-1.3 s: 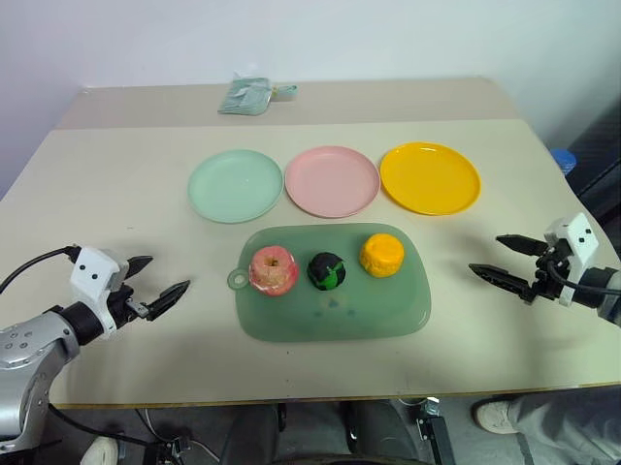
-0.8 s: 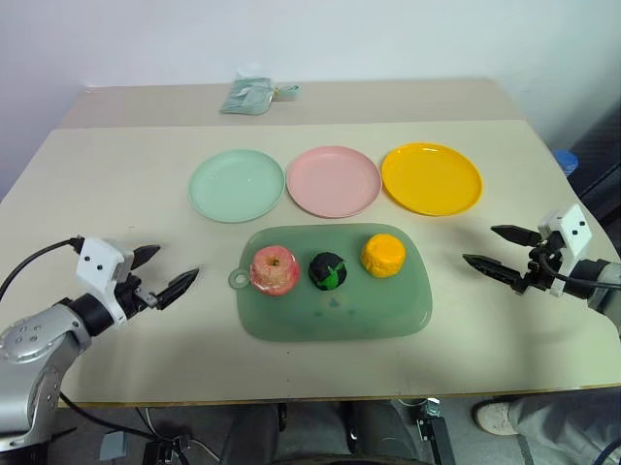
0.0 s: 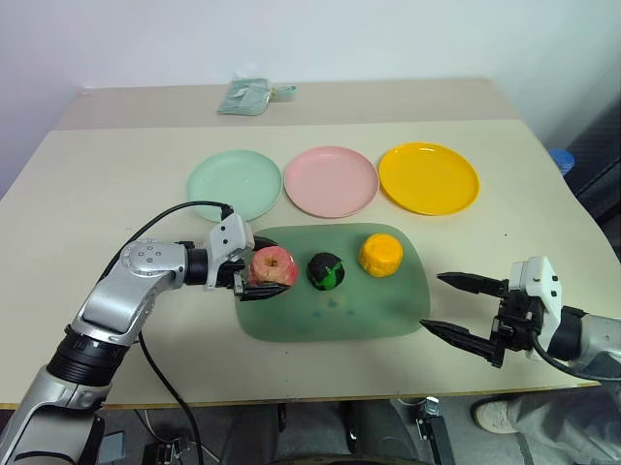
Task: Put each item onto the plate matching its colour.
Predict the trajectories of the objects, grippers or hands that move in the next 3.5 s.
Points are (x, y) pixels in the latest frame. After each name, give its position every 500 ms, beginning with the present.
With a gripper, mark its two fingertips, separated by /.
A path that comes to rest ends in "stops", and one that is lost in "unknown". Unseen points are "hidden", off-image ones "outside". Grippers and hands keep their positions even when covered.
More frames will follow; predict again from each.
pink apple: (274, 270) (288, 195) (313, 183) (318, 184) stops
green and black ball: (326, 271) (326, 271) (326, 271) (328, 272) (262, 197) (228, 166) (227, 177) (225, 188)
yellow-orange round fruit: (382, 255) (382, 255) (382, 255) (382, 255) (382, 255) (385, 239) (389, 214) (393, 188)
left gripper: (290, 287)/(279, 244) (308, 201)/(289, 172) (326, 162)/(300, 134) (335, 271)/(329, 227) (276, 212)/(263, 178) (259, 199)/(239, 170) (282, 252)/(260, 217) (305, 304)/(280, 264)
right gripper: (419, 321)/(437, 276) (404, 294)/(425, 253) (399, 289)/(424, 251) (399, 298)/(422, 257) (398, 294)/(423, 254) (394, 270)/(421, 235) (387, 234)/(417, 209) (380, 199)/(412, 183)

